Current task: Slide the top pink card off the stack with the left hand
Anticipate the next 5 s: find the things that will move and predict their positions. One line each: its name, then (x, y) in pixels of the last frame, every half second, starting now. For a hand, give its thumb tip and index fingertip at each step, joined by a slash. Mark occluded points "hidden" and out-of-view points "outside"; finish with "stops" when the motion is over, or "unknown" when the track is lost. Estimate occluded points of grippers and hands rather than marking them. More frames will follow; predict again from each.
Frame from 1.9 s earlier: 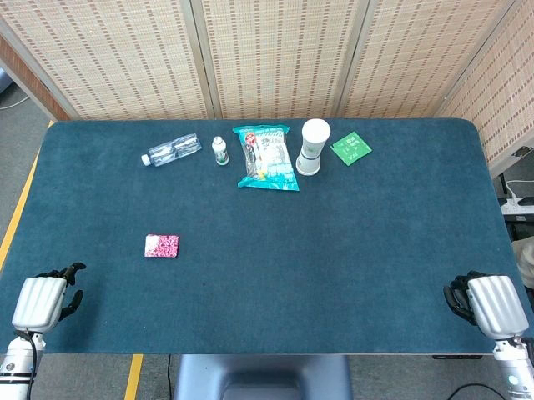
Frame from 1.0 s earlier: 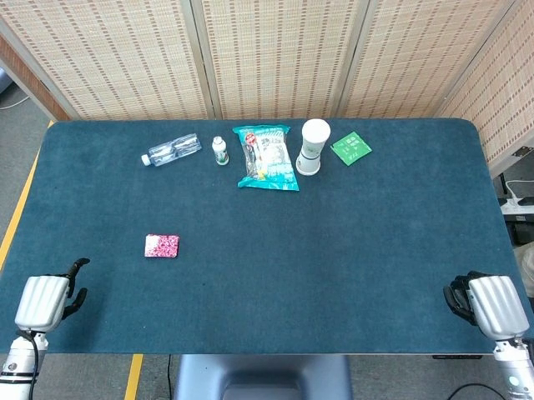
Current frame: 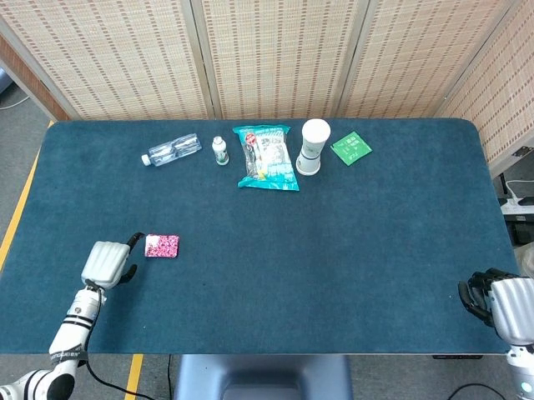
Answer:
pink patterned card: (162, 246) (162, 246) (162, 245) (163, 245) (164, 246) (164, 247) (163, 247) (134, 257) (110, 266) (108, 270) hidden
left hand: (135, 265)/(143, 235) (146, 259)/(151, 232) (151, 256)/(153, 229) (151, 256)/(152, 229) (155, 257)/(156, 230) (159, 257)/(161, 231) (158, 258)/(159, 232) (130, 268)/(131, 242) (107, 279)/(106, 251) (103, 283)/(102, 249) (128, 271)/(130, 239)

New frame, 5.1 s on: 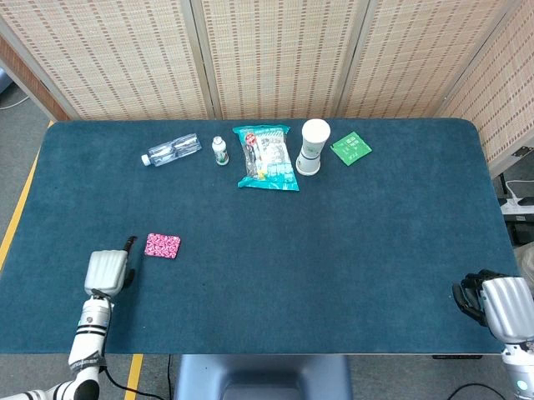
pink patterned card: (163, 246) (163, 246) (163, 246) (163, 246) (163, 244) (163, 245) (163, 246) (155, 251) (108, 270) (84, 291) (88, 296)
left hand: (133, 269)/(136, 237) (157, 262)/(161, 231) (163, 258)/(168, 230) (164, 258)/(169, 230) (162, 256)/(167, 228) (161, 257)/(166, 229) (160, 257)/(165, 230) (152, 263)/(157, 235) (103, 283)/(105, 254) (83, 304)/(83, 275) (88, 309)/(86, 280)

